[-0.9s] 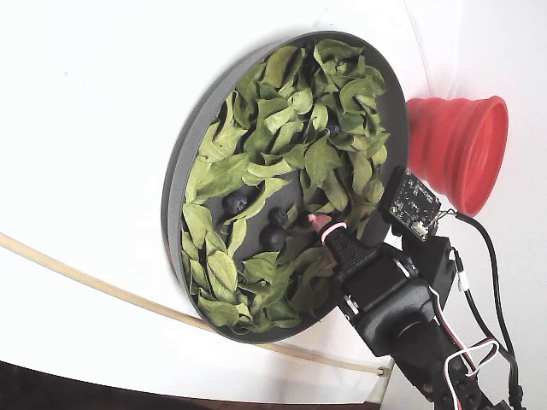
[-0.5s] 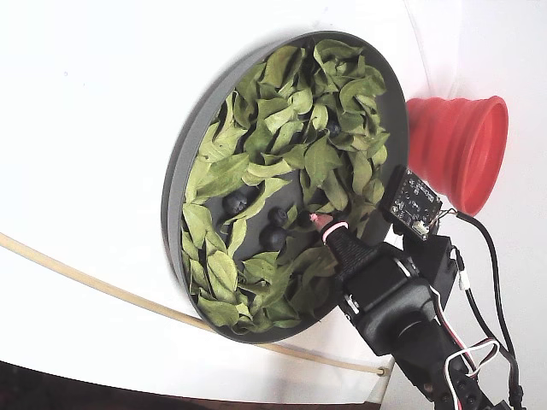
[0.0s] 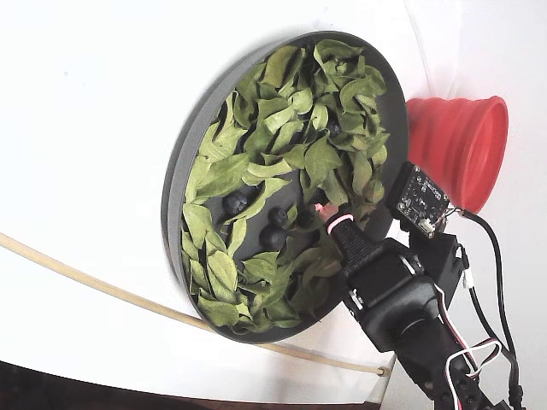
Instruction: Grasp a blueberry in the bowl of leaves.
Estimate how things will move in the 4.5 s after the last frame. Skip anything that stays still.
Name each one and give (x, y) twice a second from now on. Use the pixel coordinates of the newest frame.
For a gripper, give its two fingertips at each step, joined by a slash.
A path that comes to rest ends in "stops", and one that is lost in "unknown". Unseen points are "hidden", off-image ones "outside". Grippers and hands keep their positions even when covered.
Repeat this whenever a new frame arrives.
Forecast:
dark blueberry: (305, 220) (305, 220) (305, 220) (305, 220) (305, 220) (305, 220) (305, 218) (304, 216) (302, 217) (318, 211)
black gripper with pink tips: (317, 207)/(323, 225) (308, 202)/(316, 225) (298, 205)/(311, 227) (297, 198)/(309, 225) (292, 198)/(305, 224) (293, 199)/(300, 222) (296, 198)/(300, 220) (296, 199)/(300, 219) (293, 204)/(300, 220) (310, 199)/(316, 214)

